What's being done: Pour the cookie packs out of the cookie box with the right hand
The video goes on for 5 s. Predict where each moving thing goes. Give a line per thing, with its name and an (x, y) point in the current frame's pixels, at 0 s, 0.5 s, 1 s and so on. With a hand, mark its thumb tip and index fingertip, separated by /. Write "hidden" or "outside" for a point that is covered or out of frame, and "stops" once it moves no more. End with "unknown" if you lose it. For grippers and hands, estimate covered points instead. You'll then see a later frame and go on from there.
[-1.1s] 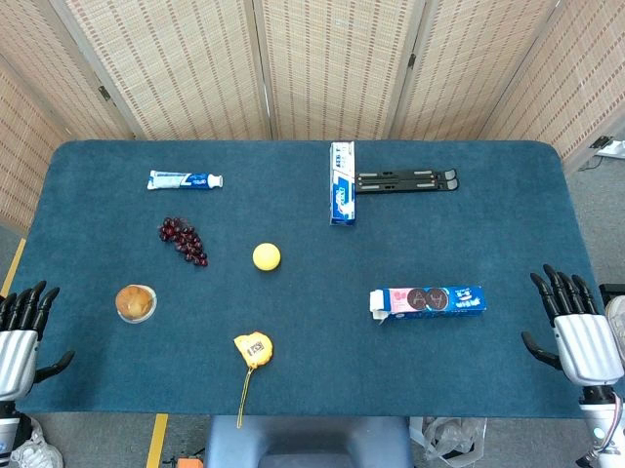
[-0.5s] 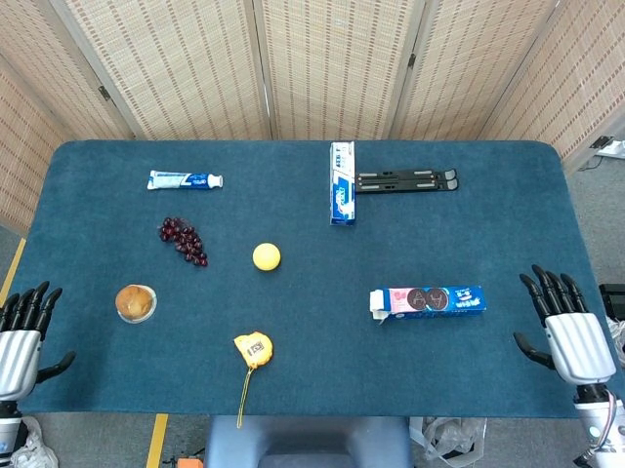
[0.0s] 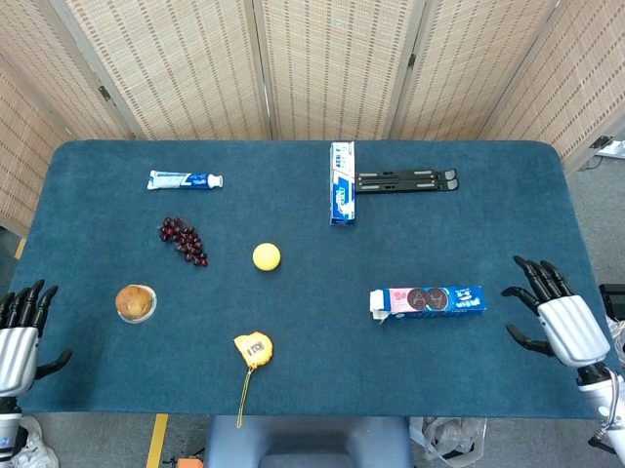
blue and pink cookie box: (428, 301) (428, 301) (428, 301) (428, 301) (428, 299) (427, 295) (429, 289) (447, 277) (477, 263) (496, 274) (436, 275)
left robot hand: (71, 350)/(56, 287) (72, 351)/(59, 288) (75, 352)/(63, 288) (76, 352)/(64, 288) (76, 352)/(64, 289) (78, 352)/(67, 289) (84, 354)/(78, 291) (91, 355)/(88, 293) (99, 355)/(99, 294) (106, 357)/(107, 296) (108, 356)/(109, 296)
right robot hand: (508, 326)/(502, 293) (504, 327)/(493, 289) (495, 321)/(482, 281) (484, 317)/(472, 281) (477, 314)/(468, 283) (476, 308)/(467, 279) (480, 297)/(470, 267) (499, 284)/(487, 252) (529, 271)/(516, 237) (548, 283)/(534, 246) (499, 287)/(488, 253)

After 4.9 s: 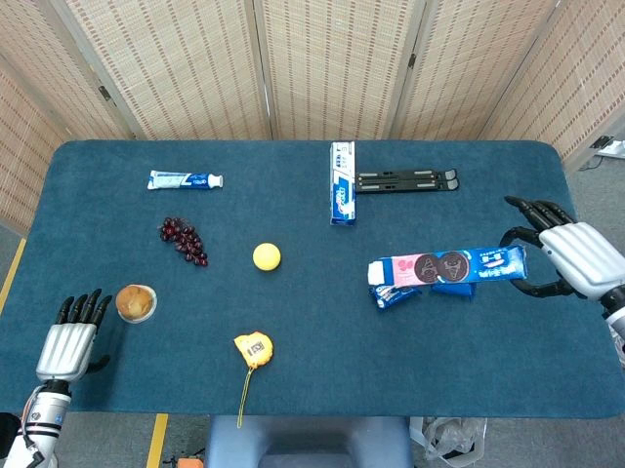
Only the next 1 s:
blue and pink cookie box: (447, 267) (390, 304) (413, 336)
right robot hand: (512, 280)/(501, 245) (446, 315)/(438, 284) (469, 332)/(448, 276)

